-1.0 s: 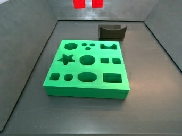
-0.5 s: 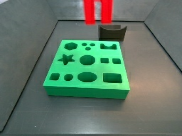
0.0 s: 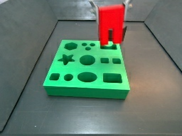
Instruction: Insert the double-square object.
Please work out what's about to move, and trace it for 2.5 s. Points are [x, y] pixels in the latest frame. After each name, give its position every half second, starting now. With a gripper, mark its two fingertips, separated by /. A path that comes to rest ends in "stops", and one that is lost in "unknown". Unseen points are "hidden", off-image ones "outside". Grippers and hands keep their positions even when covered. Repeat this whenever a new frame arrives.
red double-square peg: [111, 24] [119, 41] [116, 44] [113, 47] [114, 49] [114, 54]
robot gripper: [98, 23]/[125, 20] [106, 40]/[134, 38] [102, 43]/[129, 42] [100, 45]/[126, 45] [101, 47]/[126, 47] [102, 53]/[126, 54]

